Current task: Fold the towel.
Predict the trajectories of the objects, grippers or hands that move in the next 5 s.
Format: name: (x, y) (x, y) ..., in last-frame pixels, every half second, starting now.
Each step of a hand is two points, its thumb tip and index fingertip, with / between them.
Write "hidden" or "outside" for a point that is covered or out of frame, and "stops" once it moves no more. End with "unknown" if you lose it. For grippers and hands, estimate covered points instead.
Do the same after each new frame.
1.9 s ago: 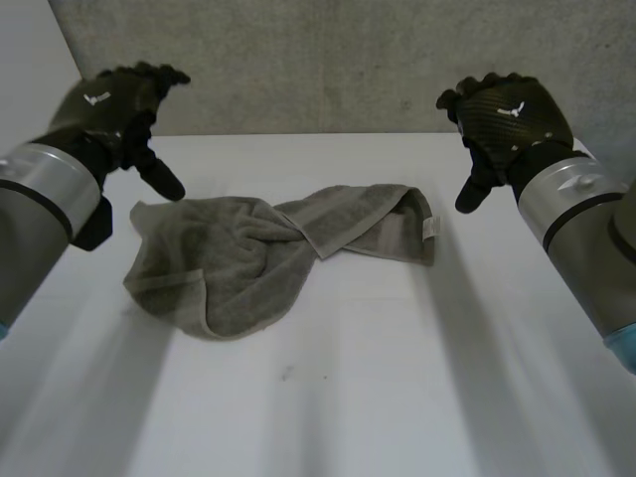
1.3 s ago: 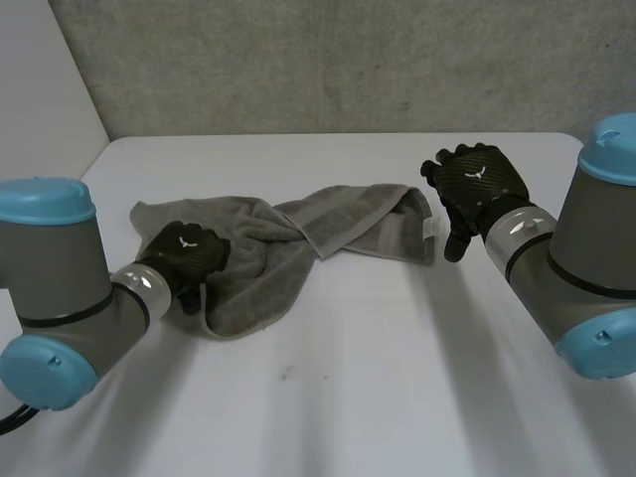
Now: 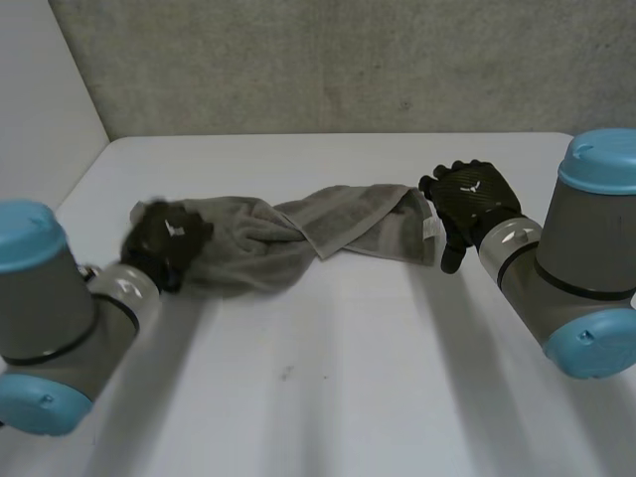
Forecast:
grey towel: (277, 241) (244, 261) (246, 279) (300, 293) (331, 299) (327, 296) (321, 293) (328, 303) (328, 196) (330, 192) (339, 277)
left robot hand: (185, 273)/(207, 238) (172, 161)/(192, 127) (169, 130)/(187, 98) (183, 218)/(196, 195) (191, 262)/(202, 244) (193, 251)/(205, 232) (197, 257)/(208, 238) (198, 272)/(210, 251) (177, 174)/(187, 147) (181, 200)/(192, 173) (191, 313)/(203, 289)
right robot hand: (447, 268)/(422, 188) (350, 301)/(342, 220) (320, 314)/(318, 235) (392, 298)/(378, 225) (434, 294)/(416, 230) (415, 318)/(399, 263) (398, 314)/(383, 272) (452, 285)/(437, 260) (460, 175)/(440, 147) (456, 207)/(434, 178) (470, 367)/(438, 327)

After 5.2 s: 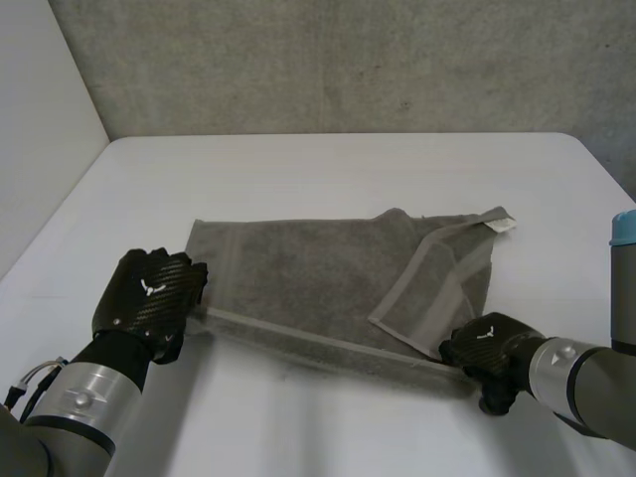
grey towel: (343, 293) (336, 291) (336, 288) (336, 286) (337, 271) (342, 211) (347, 151) (353, 176) (359, 221) (365, 267) (366, 276)
left robot hand: (187, 331)/(198, 308) (185, 336)/(196, 314) (182, 331)/(193, 308) (178, 327)/(191, 303) (175, 299)/(187, 275) (168, 181)/(180, 157) (162, 63)/(172, 38) (166, 114)/(176, 91) (172, 207)/(183, 185) (178, 300)/(189, 280) (179, 319)/(191, 299)
right robot hand: (485, 407)/(447, 360) (447, 304)/(396, 241) (442, 309)/(399, 260) (437, 315)/(403, 279) (440, 296)/(413, 271) (475, 180)/(454, 153) (510, 65)/(494, 35) (505, 122)/(478, 86) (491, 221)/(448, 178) (477, 321)/(418, 270) (468, 340)/(422, 300)

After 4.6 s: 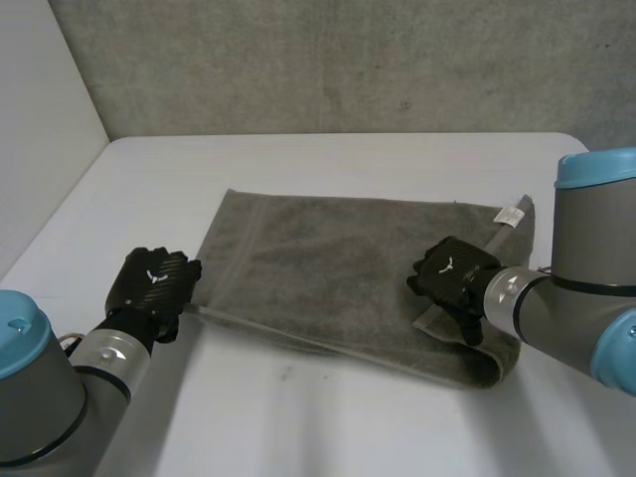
grey towel: (366, 276) (366, 276) (365, 273) (364, 258) (358, 209) (366, 241) (364, 242) (363, 243) (362, 243) (361, 241) (360, 238)
left robot hand: (179, 319)/(191, 299) (179, 318)/(191, 299) (179, 318)/(191, 298) (179, 316)/(191, 295) (104, 164)/(118, 137) (170, 160)/(181, 142) (167, 202)/(177, 184) (164, 244)/(173, 226) (160, 256)/(168, 238) (159, 260)/(168, 243) (159, 264)/(168, 247)
right robot hand: (474, 341)/(412, 288) (466, 339)/(425, 303) (470, 328)/(444, 304) (517, 276)/(495, 250) (632, 182)/(610, 144) (550, 189)/(536, 169) (538, 232)/(522, 195) (526, 276)/(509, 222) (531, 284)/(507, 223) (543, 293)/(521, 247) (555, 301)/(536, 270)

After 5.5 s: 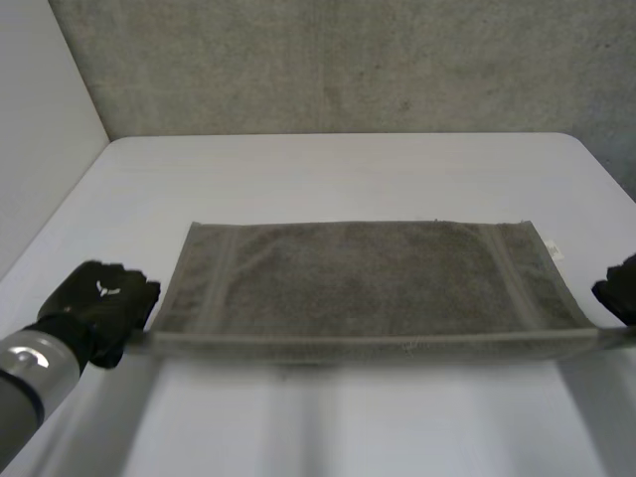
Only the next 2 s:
grey towel: (370, 290) (370, 279) (364, 261) stops
left robot hand: (126, 348)/(143, 326) (170, 249)/(185, 221) (202, 219)/(225, 159) (189, 249)/(216, 176) (176, 279)/(207, 192)
right robot hand: (633, 333)/(606, 301) (547, 254)/(527, 221) (524, 220)/(507, 162) (543, 249)/(527, 206) (563, 278)/(547, 250)

